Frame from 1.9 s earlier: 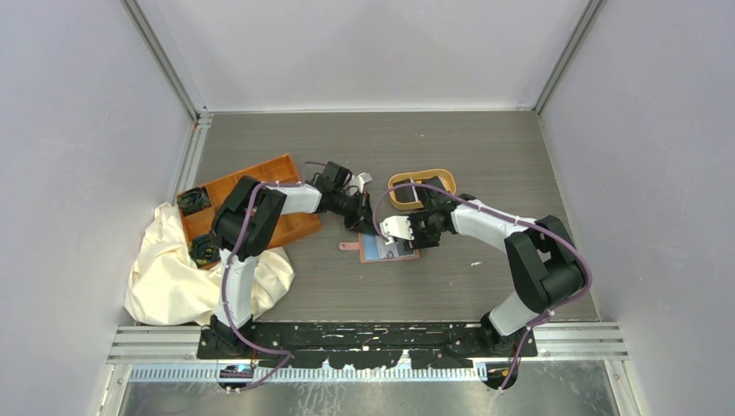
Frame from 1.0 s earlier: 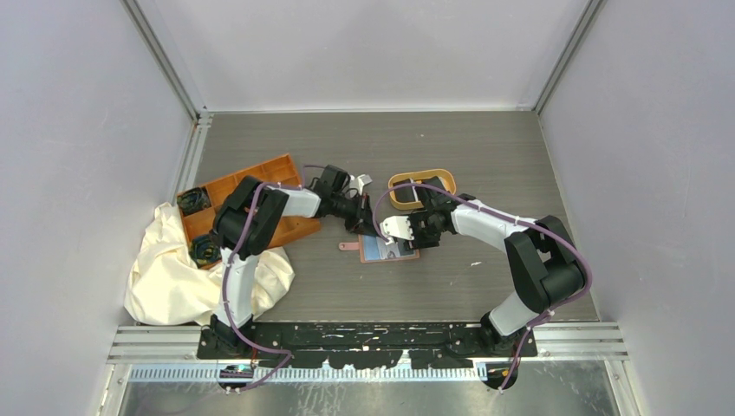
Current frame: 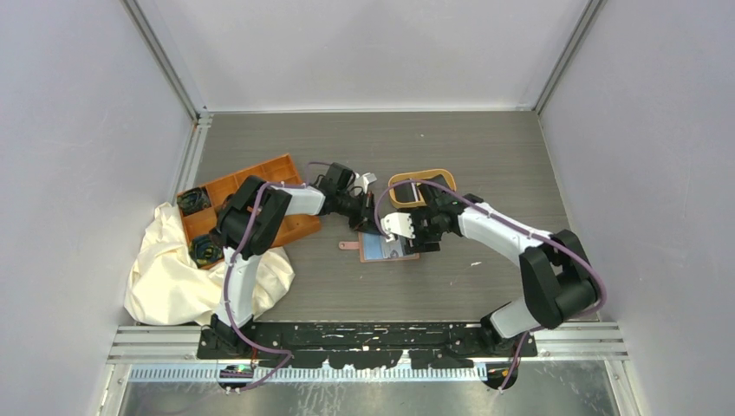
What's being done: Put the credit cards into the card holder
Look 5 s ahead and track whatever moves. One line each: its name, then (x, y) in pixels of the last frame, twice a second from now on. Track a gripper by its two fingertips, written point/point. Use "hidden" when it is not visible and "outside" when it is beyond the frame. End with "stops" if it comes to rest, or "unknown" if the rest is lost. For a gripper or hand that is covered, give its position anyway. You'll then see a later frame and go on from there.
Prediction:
robot's left gripper: (386, 235)/(387, 235) (386, 235)/(387, 235) (386, 236)/(387, 235) (385, 236)/(387, 235) (385, 235)/(388, 233) (383, 234)/(387, 232) (372, 218)/(376, 219) (337, 225)/(354, 230) (328, 248)/(346, 248) (338, 264)/(354, 263) (348, 262)/(353, 262)
robot's right gripper: (418, 247)/(413, 224) (376, 250)/(375, 246) (375, 242)/(375, 239) (378, 241)/(378, 238) (390, 239)/(390, 237) (399, 239)/(399, 234) (410, 216)/(415, 207) (411, 224)/(417, 219) (414, 231)/(422, 227) (412, 239)/(420, 234) (408, 244)/(415, 240)

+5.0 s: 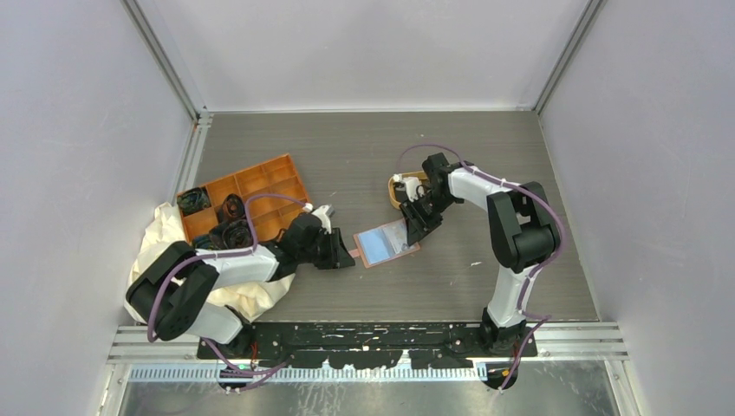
robot's left gripper: (347, 262)/(354, 262) (360, 249)/(361, 249) (394, 232)/(395, 232) (411, 235)/(412, 235) (415, 234)/(423, 233) (390, 220)/(399, 224) (349, 241)/(363, 242) (363, 238)/(376, 233) (374, 235)/(386, 230) stops
robot's right gripper: (409, 244)/(416, 239) (404, 248)/(410, 244) (404, 240)/(411, 237) (423, 222)/(429, 220) (424, 221)/(430, 219) (407, 236)/(410, 229) (398, 241)/(400, 234) (411, 243)/(413, 238) (413, 245)/(415, 241) (401, 231)/(407, 221) (397, 230)/(406, 223)

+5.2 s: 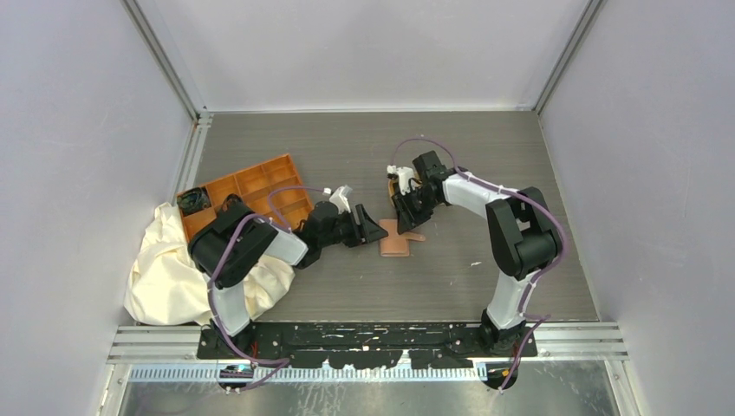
brown leather card holder: (395, 238) (400, 238) (404, 238) (394, 241) (399, 252) (401, 259) (403, 263) stops
robot's left gripper: (375, 236)/(387, 233) (382, 237)/(393, 234) (396, 238)/(400, 237) (392, 239)/(393, 240) (400, 257)/(399, 259) (408, 255)/(402, 268) (404, 258)/(400, 291) (381, 243)/(392, 262) (390, 258)/(394, 262) (392, 260)/(394, 261) (394, 263)/(395, 263)
robot's right gripper: (400, 232)/(406, 228) (409, 232)/(411, 231) (410, 234)/(412, 233) (428, 208)/(436, 203) (429, 210)/(449, 194) (428, 209)/(448, 193) (429, 210)/(448, 191) (421, 218)/(433, 208) (417, 230)/(428, 223) (412, 238)/(416, 236) (412, 242)/(417, 240)

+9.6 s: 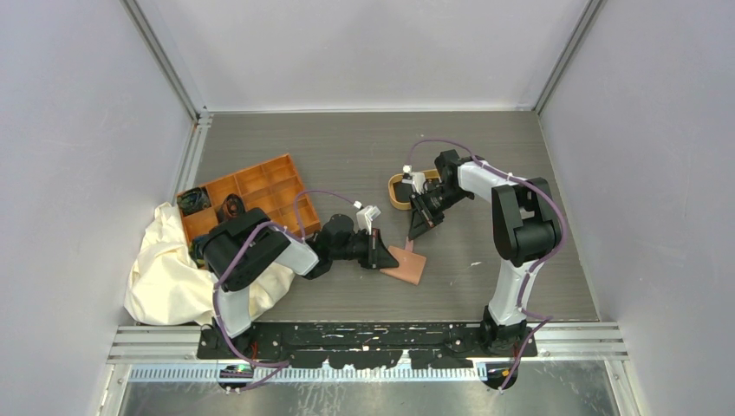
robot's right gripper: (409, 238)/(410, 238) (410, 241)/(410, 241) (408, 254)/(408, 254) (416, 234)/(423, 229) (413, 241)/(418, 238) (410, 239)/(414, 237) (412, 239)/(414, 238) (413, 240)/(413, 239) (409, 250)/(409, 250) (410, 258)/(410, 258) (409, 259)/(409, 258)

